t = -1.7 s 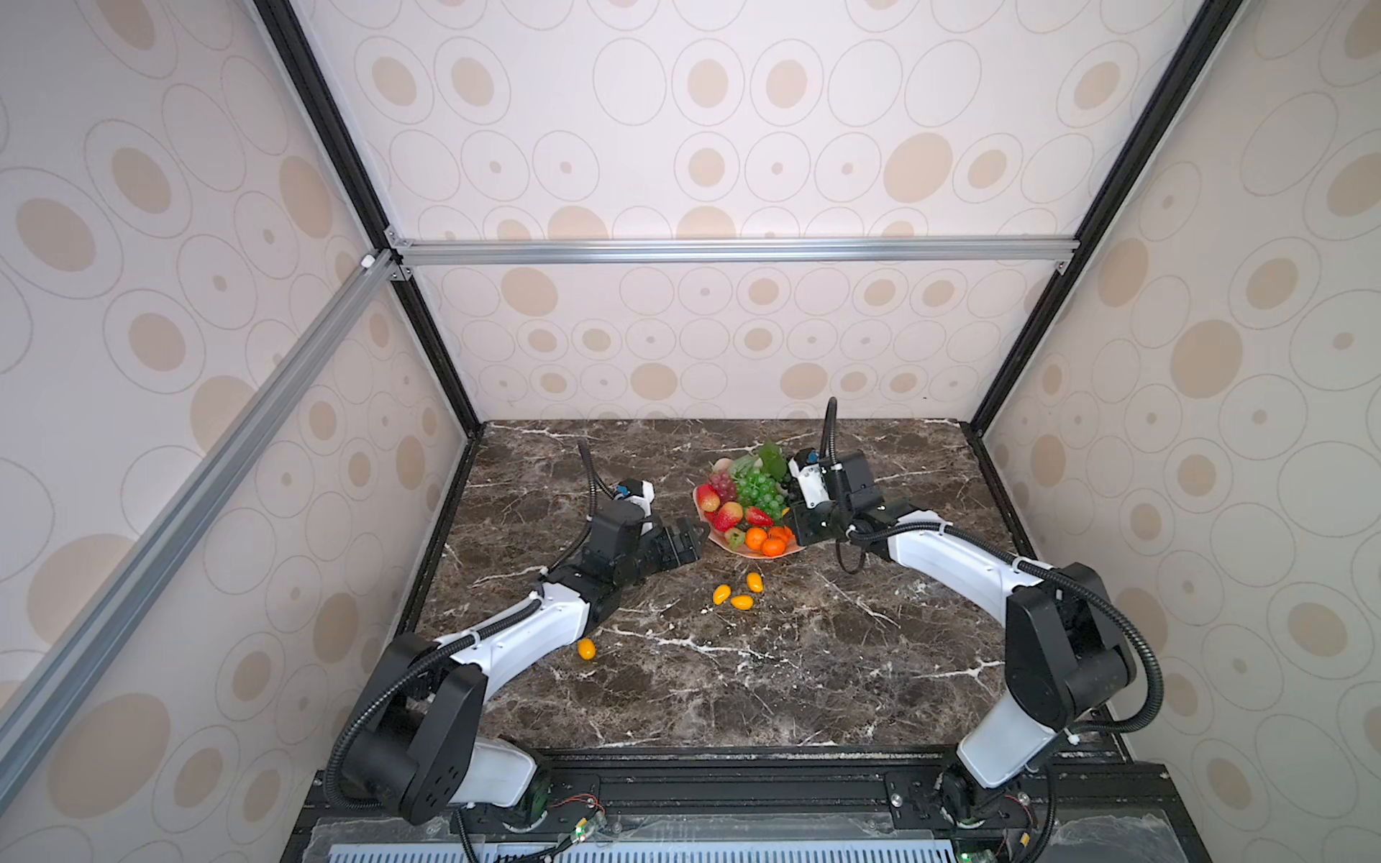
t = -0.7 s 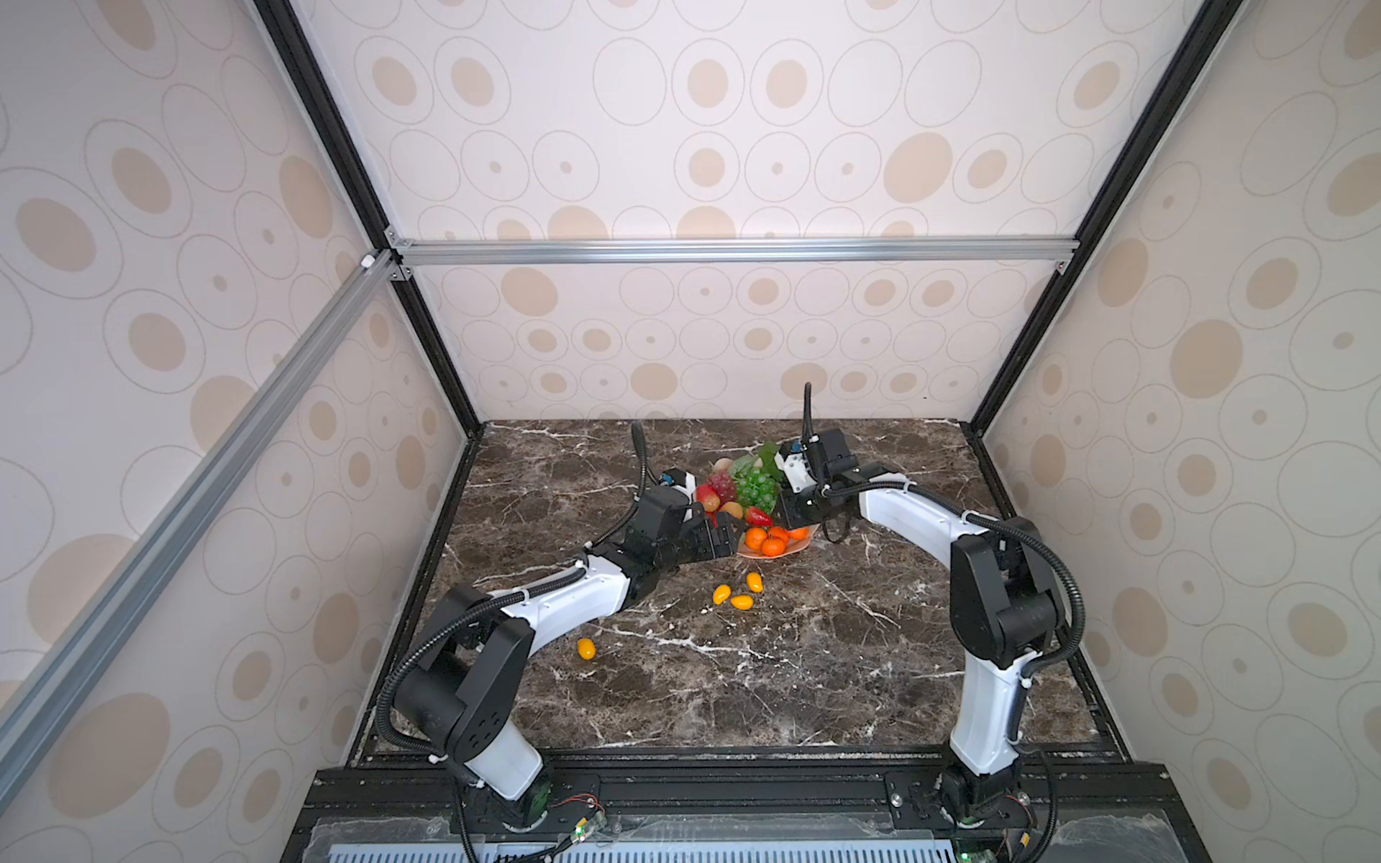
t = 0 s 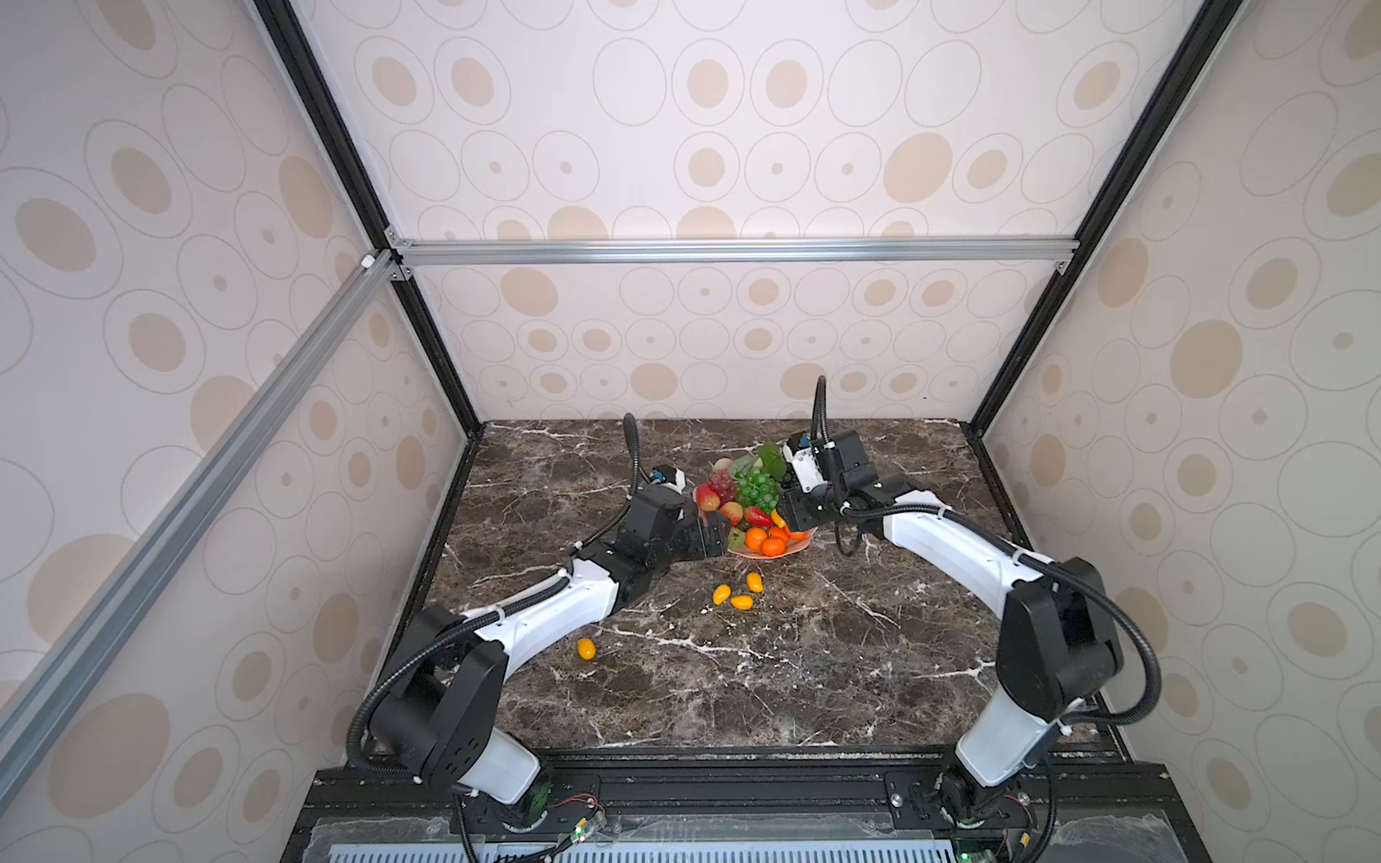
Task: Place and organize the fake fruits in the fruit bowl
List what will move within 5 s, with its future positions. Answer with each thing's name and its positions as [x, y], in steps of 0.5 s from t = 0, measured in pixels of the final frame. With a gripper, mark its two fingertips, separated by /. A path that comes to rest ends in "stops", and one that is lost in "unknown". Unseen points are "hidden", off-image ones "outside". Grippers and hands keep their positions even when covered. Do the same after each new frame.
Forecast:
robot's left gripper: [685, 530]/[730, 521] [623, 539]/[674, 528] [520, 564]/[569, 534] [468, 589]/[513, 549] [457, 592]/[500, 550] [454, 592]/[498, 550] [455, 592]/[499, 549] [467, 586]/[509, 546] [515, 570]/[554, 539] [597, 555]/[638, 535] [665, 542]/[710, 532]
robot's right gripper: [777, 509]/[804, 499] [764, 564]/[807, 543] [650, 618]/[687, 589] [576, 650]/[606, 624] [570, 657]/[594, 634] [576, 658]/[595, 638] [580, 653]/[593, 640] [593, 658]/[604, 647] [639, 619]/[651, 611] [730, 553]/[743, 550] [773, 511]/[785, 509]

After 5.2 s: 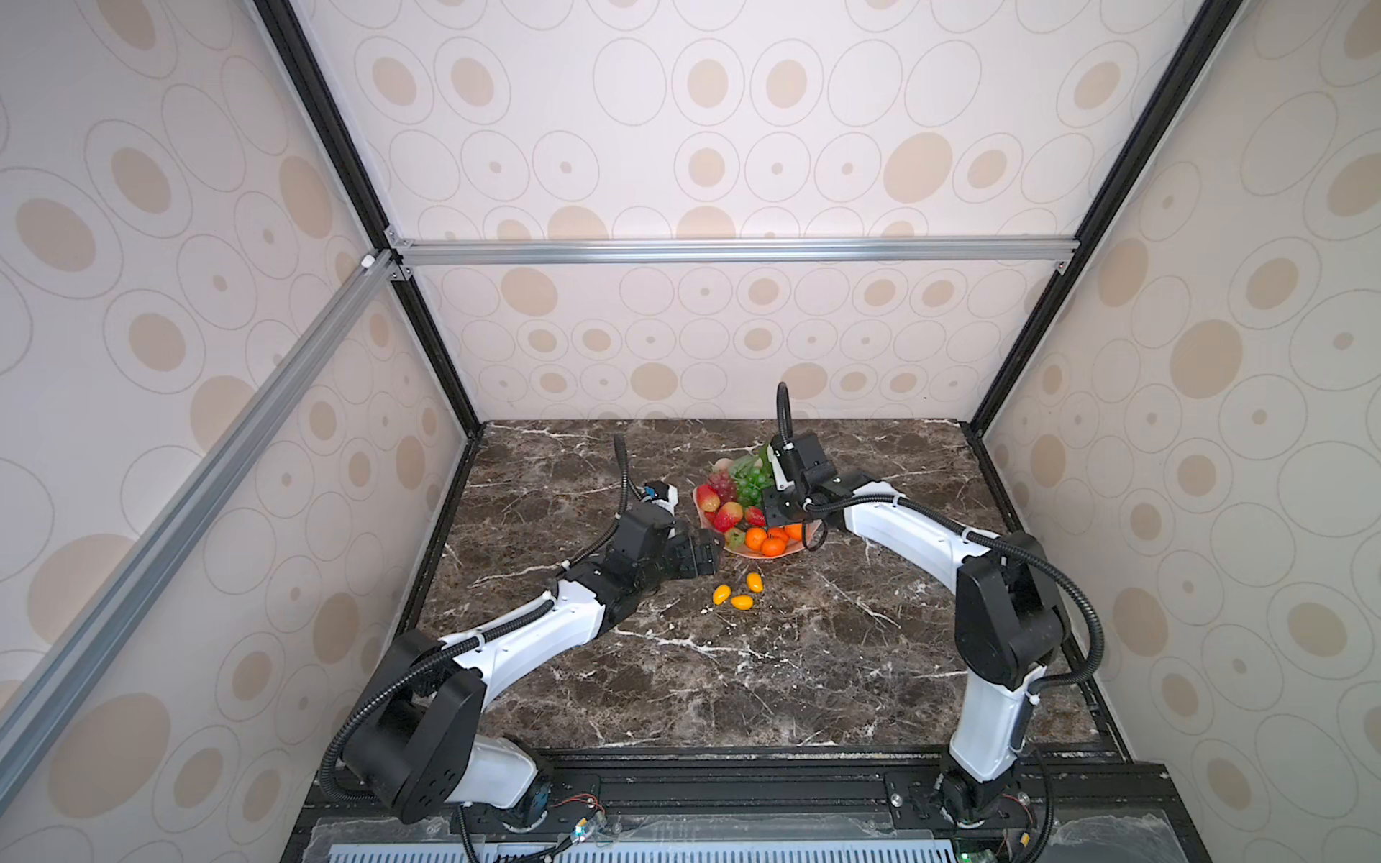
robot's left gripper: [678, 546]/[724, 538] [676, 541]/[722, 533] [674, 542]/[720, 534] [655, 547]/[702, 544] [632, 578]/[678, 571] [611, 581]/[655, 568] [610, 580]/[652, 567] [609, 580]/[651, 567] [609, 580]/[651, 567] [620, 577]/[662, 565] [654, 556]/[696, 549]
robot's right gripper: [767, 506]/[778, 504] [761, 516]/[776, 513] [757, 516]/[786, 510] [755, 535]/[787, 526] [738, 587]/[765, 578] [717, 599]/[740, 590] [710, 599]/[732, 590] [704, 598]/[724, 590] [709, 598]/[720, 593] [720, 597]/[730, 593] [761, 548]/[771, 546]

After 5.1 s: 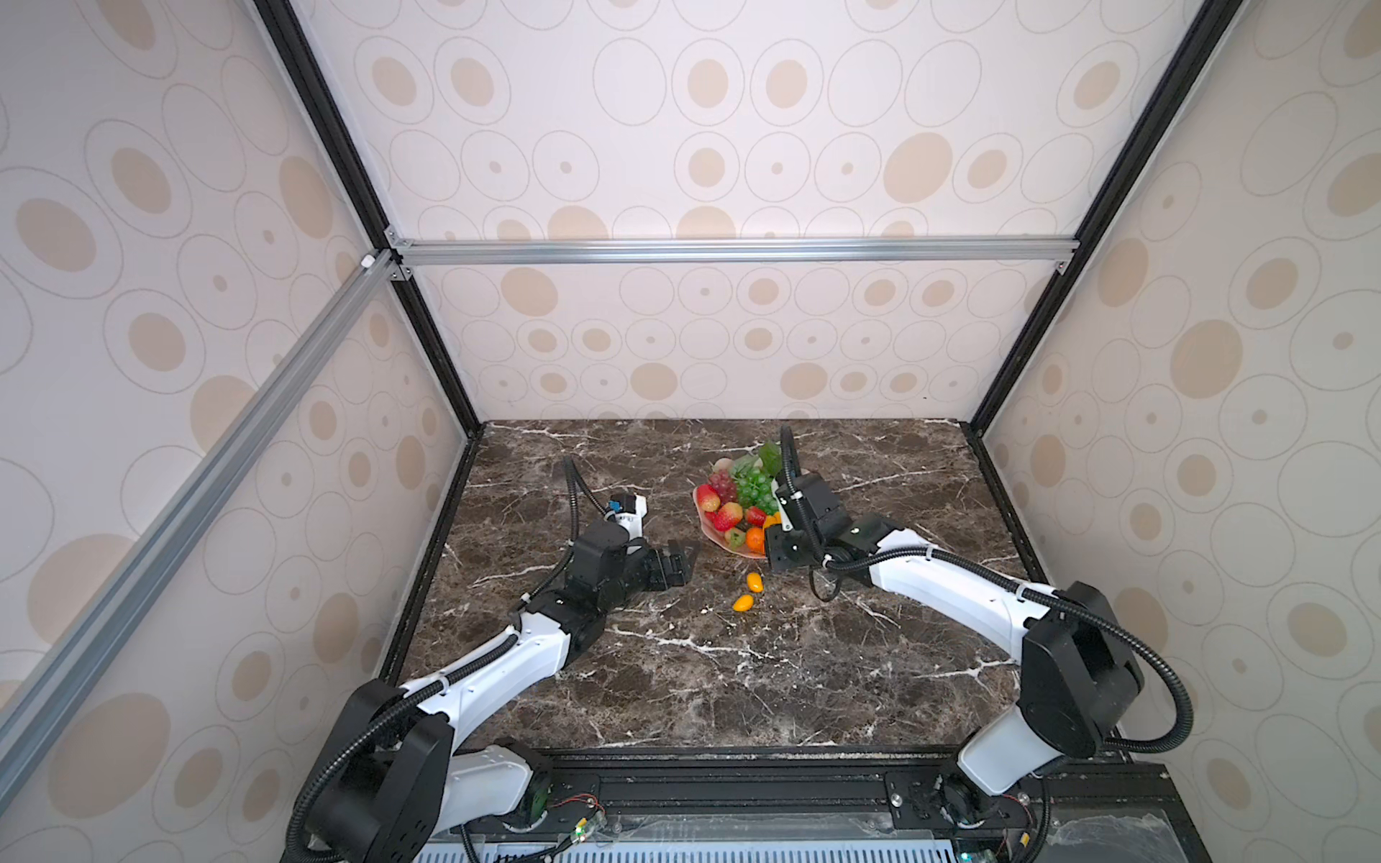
robot's left gripper: [659, 551]/[700, 545] [674, 544]/[716, 538] [679, 537]/[722, 531] [679, 537]/[722, 532] [670, 547]/[715, 547] [682, 576]/[728, 582] [680, 584]/[726, 589] stops
robot's right gripper: [769, 542]/[779, 541] [767, 507]/[777, 505] [762, 495]/[772, 494] [755, 500]/[775, 496] [764, 520]/[787, 515] [765, 591]/[790, 586] [753, 594]/[778, 590] [744, 589]/[771, 586] [741, 586]/[765, 583] stops

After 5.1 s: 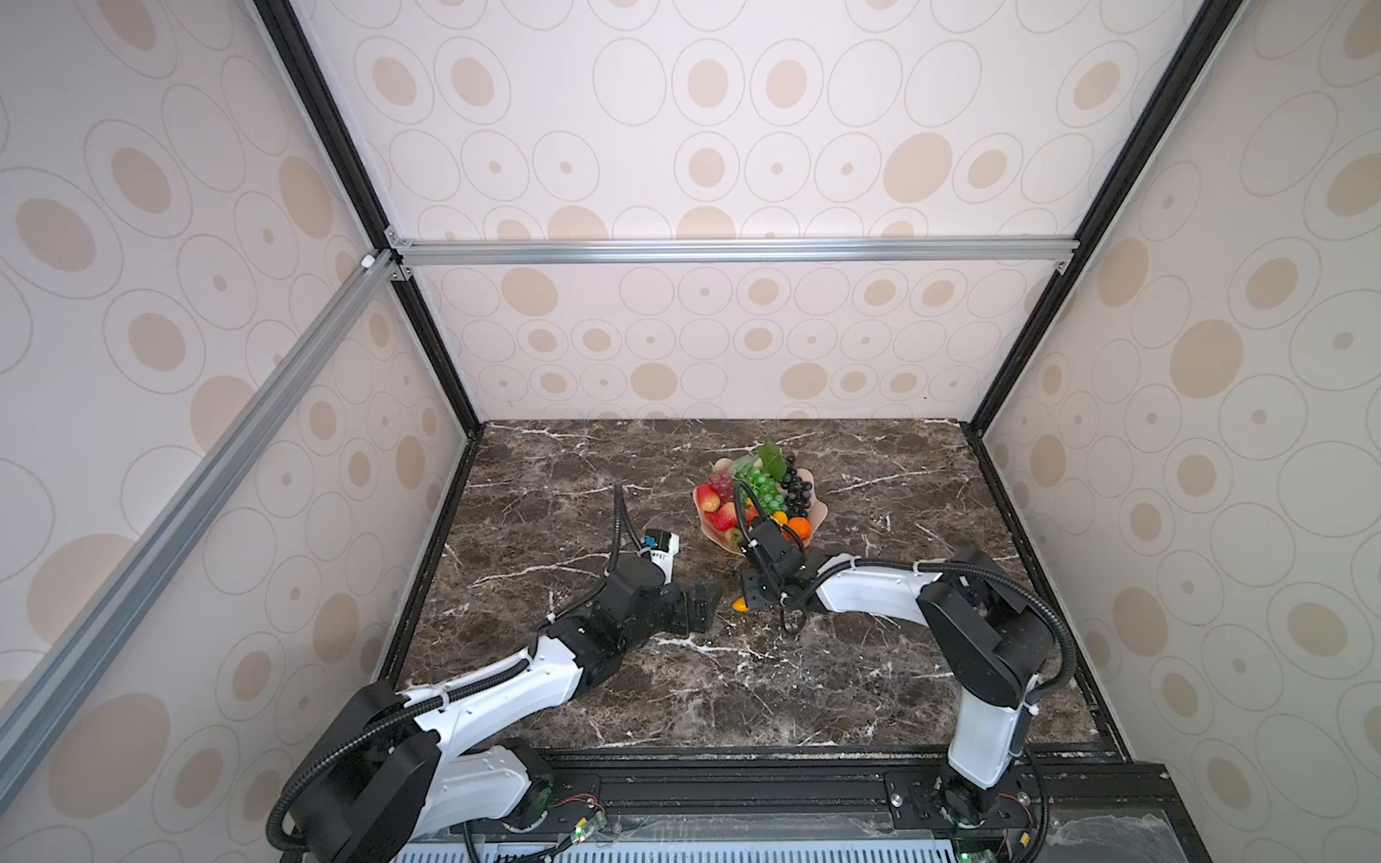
robot's left gripper: [676, 588]/[723, 591] [699, 567]/[744, 572] [696, 529]/[741, 528] [692, 522]/[736, 519] [688, 520]/[732, 517] [679, 524]/[724, 521] [666, 577]/[712, 578] [661, 603]/[707, 603] stops
robot's right gripper: [753, 584]/[764, 583] [801, 577]/[812, 577] [784, 507]/[795, 507] [762, 494]/[772, 494] [752, 499]/[768, 498] [755, 492]/[777, 491] [756, 563]/[779, 559] [732, 597]/[750, 585] [727, 604]/[741, 587] [737, 614]/[747, 600] [738, 609]/[746, 597]

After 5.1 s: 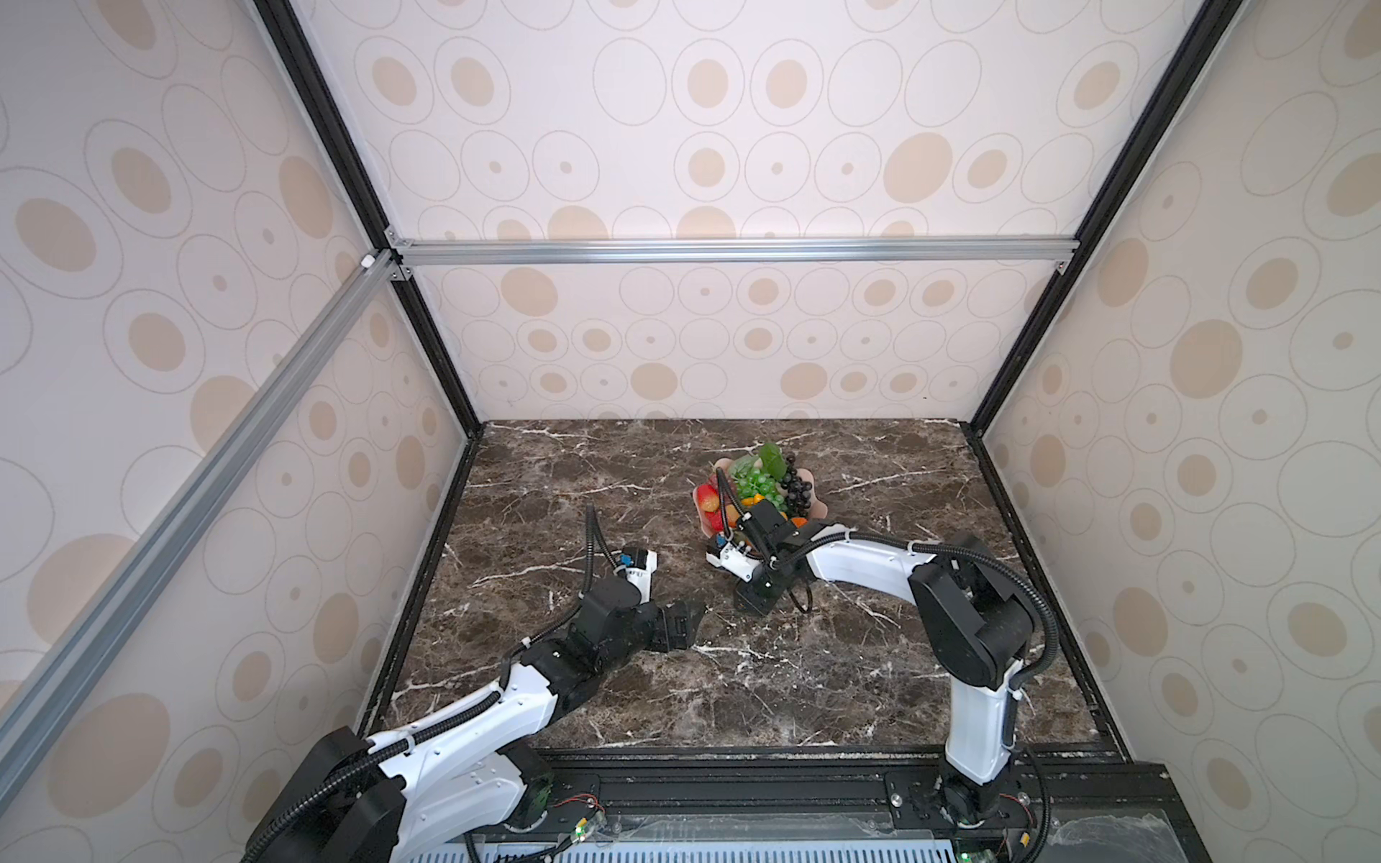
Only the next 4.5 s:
small yellow kumquat: hidden hidden [790, 561] hidden hidden hidden hidden [770, 505] stops
robot's left gripper: [661, 607]/[706, 607] [661, 597]/[706, 596] [678, 566]/[724, 567] [691, 543]/[737, 543] [689, 537]/[735, 537] [687, 533]/[732, 532] [656, 513]/[705, 516] [578, 528]/[634, 525] [526, 555]/[582, 548] [518, 548]/[573, 542]
robot's right gripper: [738, 607]/[746, 597] [748, 607]/[755, 600] [786, 551]/[795, 547] [775, 504]/[784, 502] [763, 501]/[773, 499] [756, 504]/[775, 501] [780, 486]/[818, 480] [883, 521]/[939, 537] [910, 555]/[968, 567] [889, 541]/[944, 546]

